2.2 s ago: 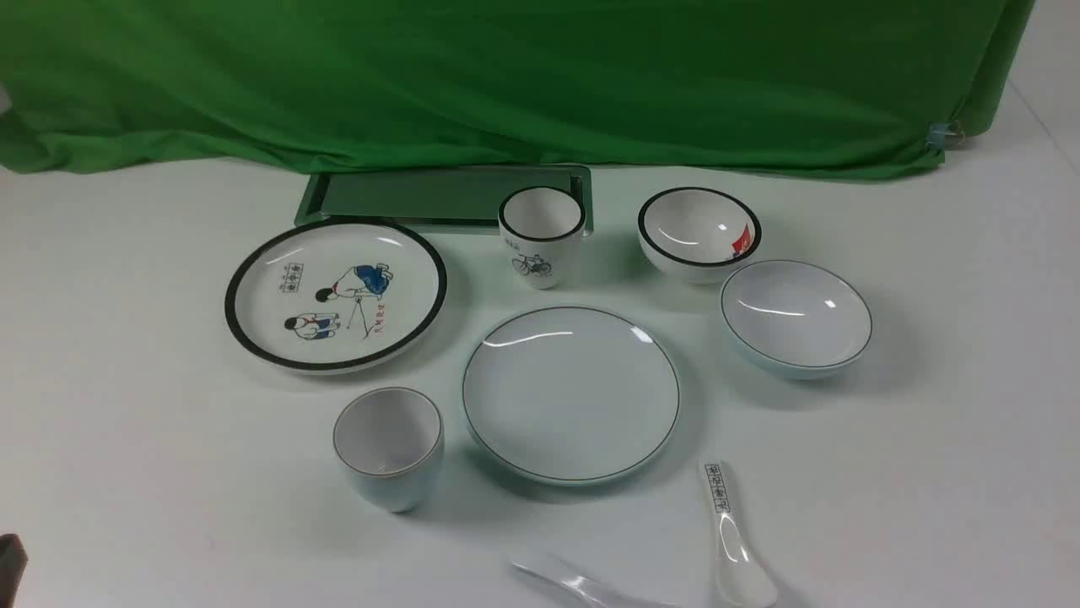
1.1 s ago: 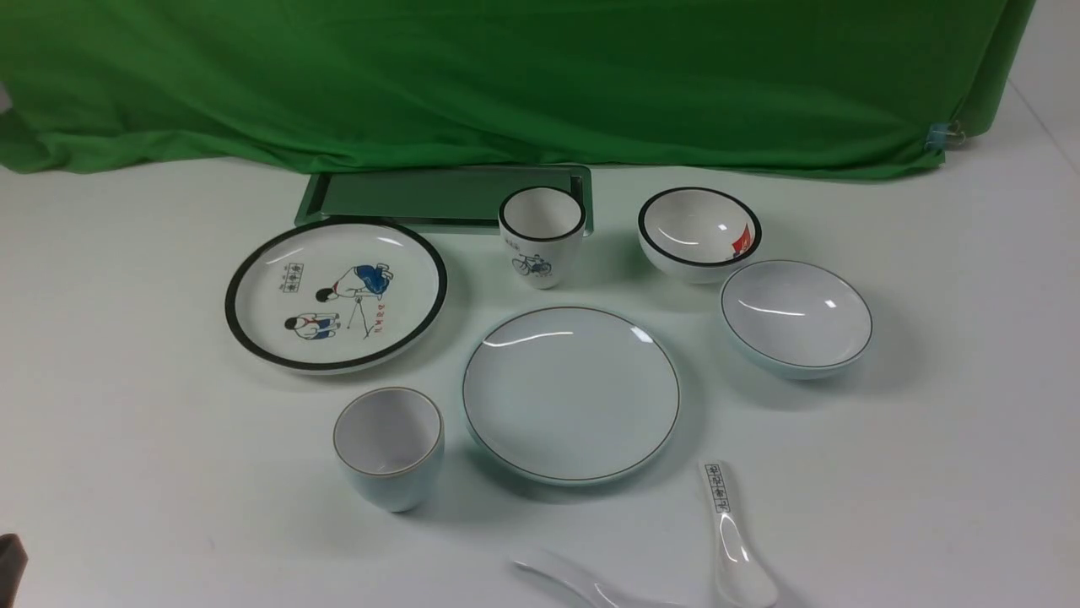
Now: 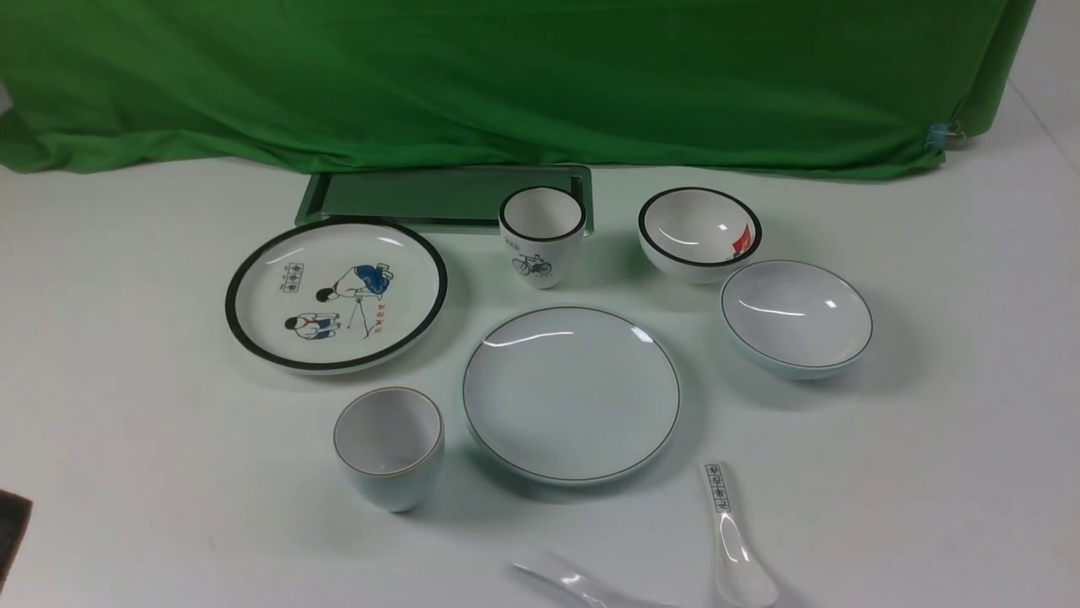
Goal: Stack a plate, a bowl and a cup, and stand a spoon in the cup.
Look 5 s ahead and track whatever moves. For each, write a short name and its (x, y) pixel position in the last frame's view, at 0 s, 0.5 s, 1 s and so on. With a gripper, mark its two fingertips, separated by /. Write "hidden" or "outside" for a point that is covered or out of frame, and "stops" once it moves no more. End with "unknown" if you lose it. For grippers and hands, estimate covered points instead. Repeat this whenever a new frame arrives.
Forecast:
pale blue bowl: (796, 319) (796, 319) (796, 319) (796, 319) (796, 319) (796, 319) (796, 319) (796, 319) (796, 319) (785, 318) (664, 304)
robot's left gripper: (5, 508)/(6, 507) (2, 500)/(1, 499) (7, 454)/(9, 453) (157, 422)/(167, 427) (298, 420)/(354, 440) (356, 430)/(364, 432) (352, 434)/(363, 438) (286, 339)/(376, 366) (251, 292)/(268, 297) (273, 249)/(274, 250) (268, 244)/(268, 244)
robot's right gripper: outside outside outside outside (906, 461)/(908, 460) (897, 438)/(899, 436) (915, 429)/(924, 422) (911, 339)/(968, 314) (858, 302)/(908, 290) (839, 319)/(851, 316) (742, 243)/(749, 241)

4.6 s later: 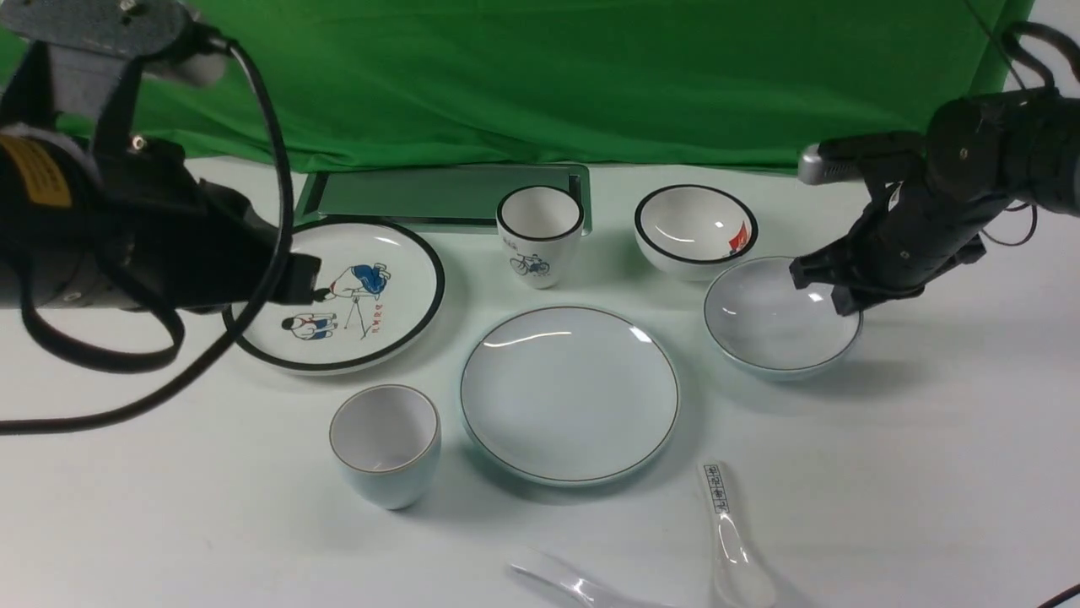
pale blue bowl: (781, 317) (634, 301) (572, 372) stops
pale blue cup: (386, 446) (386, 446) (386, 446) (386, 446) (386, 446) (455, 322) (554, 340) (576, 350) stops
plain pale ceramic spoon: (597, 589) (597, 589) (597, 589) (597, 589) (597, 589) (597, 589) (597, 589) (597, 589) (597, 589) (597, 589) (597, 566)
robot's left gripper: (273, 248)/(273, 248) (268, 243)/(269, 243) (265, 249)/(266, 249) (284, 330)/(311, 340) (308, 419)/(375, 446) (391, 309)/(394, 311) (546, 323)/(549, 325) (520, 301)/(557, 321) (332, 216)/(391, 244) (204, 445)/(204, 445) (211, 458)/(211, 458)
robot's right gripper: (842, 305)/(851, 304) (691, 268)/(698, 265) (625, 340)/(632, 338) (628, 338)/(664, 322) (733, 243)/(773, 212) (770, 267)/(809, 234) (790, 243)/(831, 207) (796, 254)/(837, 218) (712, 312)/(743, 262) (634, 537)/(651, 446) (546, 589)/(569, 511)

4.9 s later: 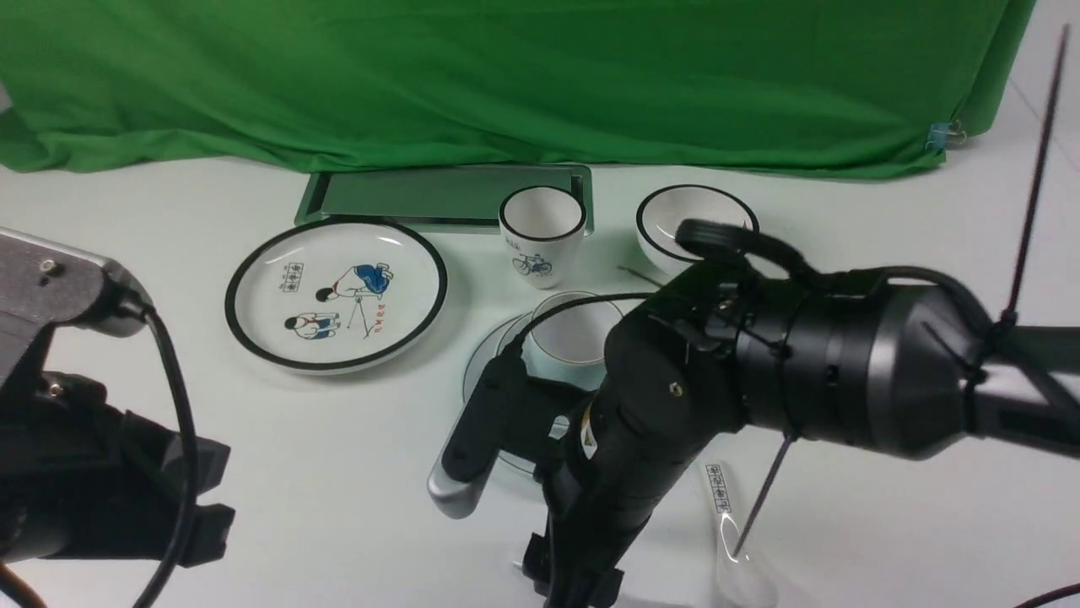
plain pale ceramic spoon: (597, 589) (593, 411) (589, 233) (564, 191) (560, 225) (564, 275) (561, 301) stops
robot's left gripper: (210, 459)/(210, 460) (212, 455)/(213, 455) (212, 455)/(213, 455) (210, 454)/(211, 455) (206, 447)/(206, 447) (209, 429)/(210, 429) (98, 444)/(99, 444) outside stops
robot's right gripper: (549, 583)/(573, 505) (554, 584)/(561, 554) (533, 267)/(547, 246) (505, 132)/(525, 121) (536, 166)/(556, 157) (532, 244)/(551, 233) (571, 160)/(595, 147) (914, 84)/(916, 82) outside outside outside

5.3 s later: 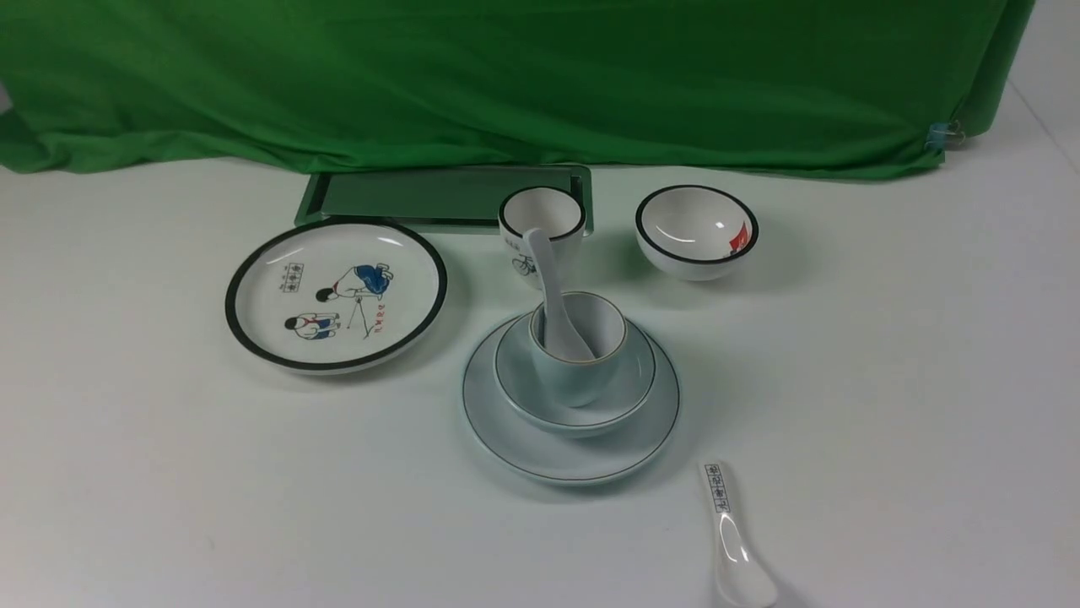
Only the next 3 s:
robot's left gripper: outside outside outside outside outside (12, 553)/(13, 553) (11, 552)/(13, 552)

